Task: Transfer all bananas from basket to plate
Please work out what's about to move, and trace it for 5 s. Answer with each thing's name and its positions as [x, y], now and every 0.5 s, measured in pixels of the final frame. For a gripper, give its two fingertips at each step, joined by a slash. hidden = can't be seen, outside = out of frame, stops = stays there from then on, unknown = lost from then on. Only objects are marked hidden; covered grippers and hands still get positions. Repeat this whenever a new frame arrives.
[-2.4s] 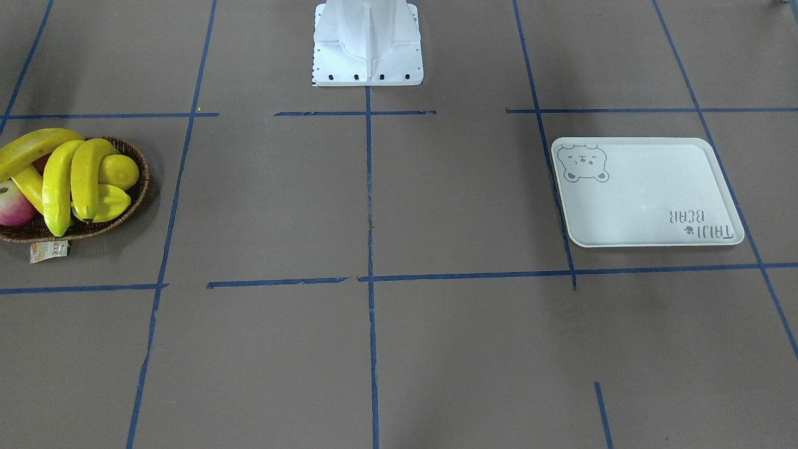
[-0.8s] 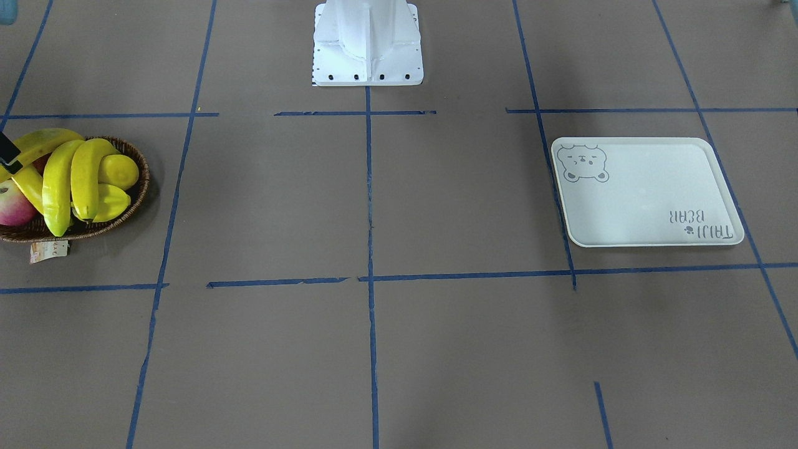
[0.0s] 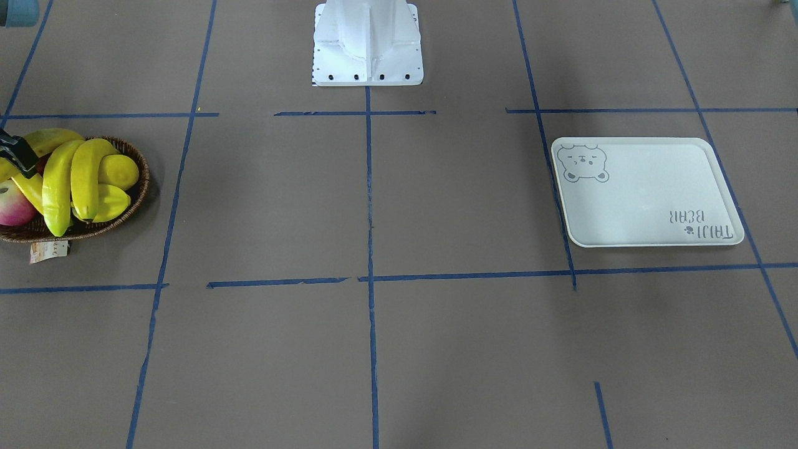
long yellow banana: [30, 148] [28, 134] [25, 119] [23, 104] [58, 110] [97, 118] [137, 126] [199, 134] [266, 143] [334, 152] [346, 146]
robot's left gripper: outside outside outside outside outside/[797, 115] outside [775, 189]/[724, 170] [615, 198]/[575, 174] [492, 172]/[456, 140] [429, 139]/[399, 97] [391, 125]/[365, 81]
robot's right gripper: [33, 174]/outside [31, 173]/[11, 164] [24, 151]/[3, 145] [7, 133]/outside [16, 129]/outside [51, 133]/[32, 135] [130, 148]/[111, 149] [224, 155]/[205, 156] [293, 163]/[275, 165] [339, 170]/[322, 173] [364, 157]/[346, 162]

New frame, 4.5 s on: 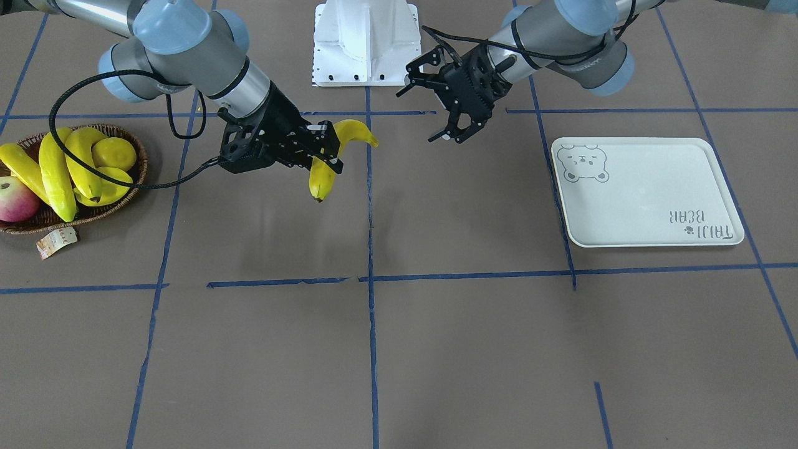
long yellow banana: [334, 152] [346, 146] [357, 139] [367, 133] [367, 133] [377, 139] [386, 145] [423, 151] [466, 157] [519, 162] [600, 163]
robot's left gripper: [428, 138]/[399, 97] [391, 125]/[365, 81] [385, 128]/[361, 84] [378, 121]/[357, 84] [372, 116]/[357, 88] [371, 114]/[360, 95] [380, 119]/[367, 101] [417, 144]/[403, 131] [448, 154]/[431, 145] [506, 134]/[485, 128] [596, 130]/[574, 126]
robot's right gripper: [339, 170]/[322, 173] [364, 157]/[346, 162] [374, 150]/[356, 155] [377, 148]/[359, 153] [377, 148]/[360, 153] [383, 148]/[347, 158] [375, 156]/[335, 164] [341, 180]/[299, 179] [296, 186]/[251, 179] [249, 186]/[200, 180] [193, 177]/[139, 174]

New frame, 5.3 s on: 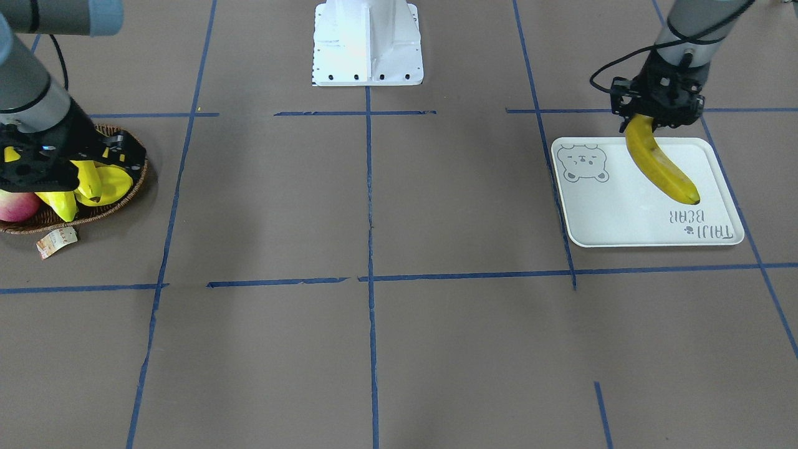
long yellow banana: [657, 163] [696, 185] [717, 197] [701, 191] stops
robot's left gripper: [647, 137]/[625, 131] [698, 176]/[679, 168] [711, 173]/[694, 166] [711, 177]/[686, 168] [717, 179]/[678, 163] [701, 185]/[658, 170] [688, 184]/[644, 169] stops
robot's right gripper: [135, 173]/[78, 175] [59, 163]/outside [50, 160]/outside [51, 159]/outside [51, 158]/outside [41, 148]/outside [25, 140]/outside [53, 140]/[2, 145] [62, 144]/[20, 148] [66, 145]/[33, 148] [64, 147]/[42, 149]

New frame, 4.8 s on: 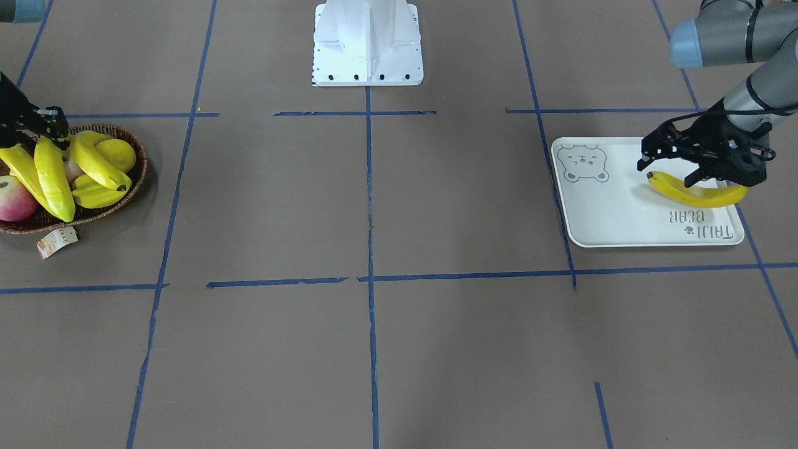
greenish-yellow banana: [54, 176] [45, 175] [29, 166] [67, 159] [170, 162] [273, 164] [333, 153] [353, 143] [359, 141] stops
robot's left gripper: [682, 184]/[639, 168] [682, 184]/[639, 168] [682, 184]/[638, 168] [647, 186]/[604, 172] [545, 170]/[504, 158] [473, 147]/[435, 134] [414, 143]/[375, 131] [391, 149]/[352, 140] [386, 152]/[349, 145] [373, 150]/[346, 145] [372, 149]/[346, 144]
robot's right gripper: [67, 145]/[37, 148] [62, 146]/[42, 148] [30, 136]/[10, 138] [60, 130]/[42, 133] [172, 146]/[156, 148] [299, 144]/[283, 146] [352, 123]/[337, 126] [370, 111]/[354, 115] [376, 106]/[360, 111] stops

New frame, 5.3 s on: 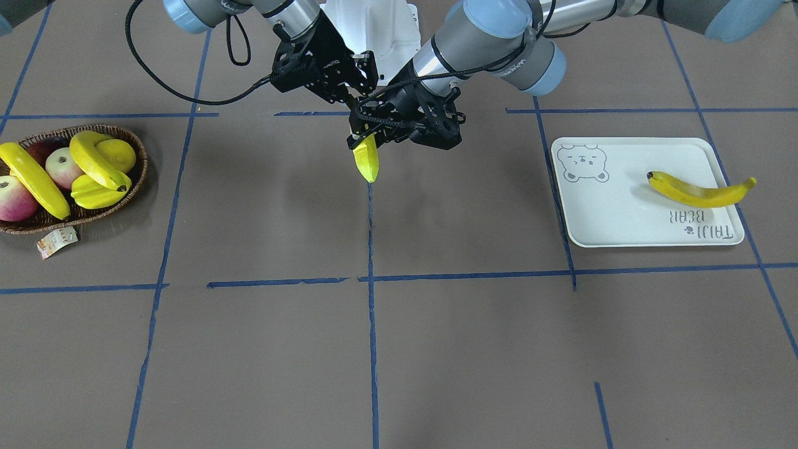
greenish-yellow banana: [364, 138] [366, 140] [427, 161] [496, 185] [549, 201] [570, 202] [590, 203] [600, 203] stops
robot's left gripper: [367, 149]/[348, 145] [367, 149]/[352, 146] [393, 164]/[379, 162] [486, 201]/[474, 204] [575, 214]/[565, 220] [611, 211]/[600, 218] [612, 199]/[586, 210] [595, 176]/[561, 182] [582, 172]/[548, 176] [576, 172]/[540, 174] [570, 171]/[535, 173]
robot's right gripper: [377, 108]/[361, 113] [378, 109]/[357, 115] [369, 111]/[330, 120] [326, 139]/[283, 140] [297, 152]/[253, 151] [288, 156]/[244, 155] [284, 157]/[240, 155] [236, 152]/[192, 149] [174, 150]/[126, 151] [127, 143]/[76, 157] [108, 138]/[63, 160]

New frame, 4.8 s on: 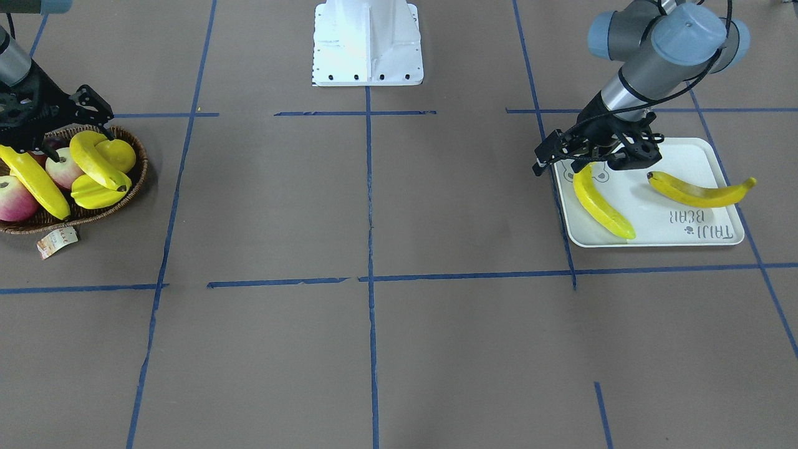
short yellow banana: [95, 161] [95, 161] [97, 160] [99, 159] [102, 159] [151, 158] [214, 158] [277, 158] [334, 140] [360, 125] [364, 122]
robot's left gripper: [571, 171]/[536, 173] [570, 171]/[535, 173] [570, 171]/[535, 173] [570, 171]/[535, 173] [570, 171]/[535, 173] [568, 170]/[533, 172] [514, 167]/[479, 169] [447, 150]/[411, 151] [402, 143]/[365, 139] [388, 147]/[351, 142] [381, 148]/[346, 143]
robot's right gripper: [112, 138]/[62, 158] [110, 139]/[67, 162] [109, 144]/[67, 165] [114, 146]/[79, 164] [114, 148]/[93, 159] [96, 143]/[79, 153] [152, 159]/[134, 167] [276, 160]/[259, 166] [357, 129]/[341, 136] [374, 115]/[358, 123] [375, 114]/[359, 121]

